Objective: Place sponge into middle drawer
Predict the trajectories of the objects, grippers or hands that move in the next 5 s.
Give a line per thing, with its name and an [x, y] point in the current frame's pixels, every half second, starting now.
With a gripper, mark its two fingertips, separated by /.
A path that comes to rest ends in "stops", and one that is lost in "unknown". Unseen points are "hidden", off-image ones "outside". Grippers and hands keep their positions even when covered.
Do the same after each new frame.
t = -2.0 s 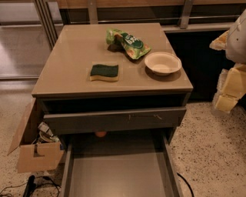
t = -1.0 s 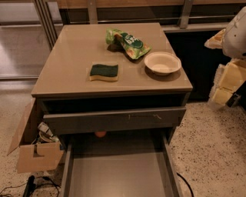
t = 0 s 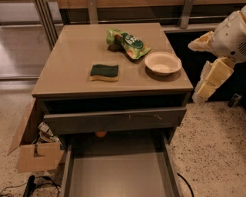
robot gripper: [197, 102]/[189, 46] [178, 99]/[177, 45] [159, 96]/[165, 44] [144, 94]/[155, 43] [138, 90]/[150, 41] [132, 87]/[146, 40] [120, 83]/[135, 38] [114, 81]/[121, 36] [110, 80]/[116, 36] [107, 82]/[116, 37] [103, 83]/[116, 37]

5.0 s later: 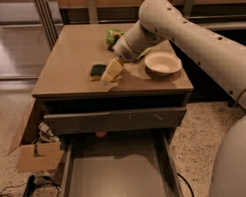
green and yellow sponge: [105, 73] [105, 73] [105, 73] [105, 73] [105, 73] [105, 73] [106, 72] [115, 66] [126, 72] [135, 81] [137, 83]
robot gripper: [103, 83]/[116, 37] [103, 86]/[116, 37] [103, 88]/[116, 37] [103, 86]/[114, 44] [103, 79]/[109, 64] [104, 79]/[109, 64] [104, 78]/[110, 63] [114, 72]/[119, 57] [125, 79]/[130, 63] [134, 89]/[138, 71] [136, 91]/[140, 72]

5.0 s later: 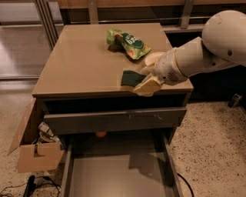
green and yellow sponge: [137, 83] [137, 105] [133, 123] [126, 136] [123, 139] [118, 157] [117, 168] [119, 166] [119, 166] [119, 167] [121, 168]
robot gripper: [136, 91]/[140, 72] [136, 112]/[141, 94] [131, 130]/[136, 113] [125, 144]/[129, 126] [122, 147]/[126, 130] [116, 165]/[121, 148] [115, 176]/[120, 160] [117, 174]/[122, 157] [117, 174]/[122, 158] [117, 174]/[122, 158] [118, 175]/[124, 159]

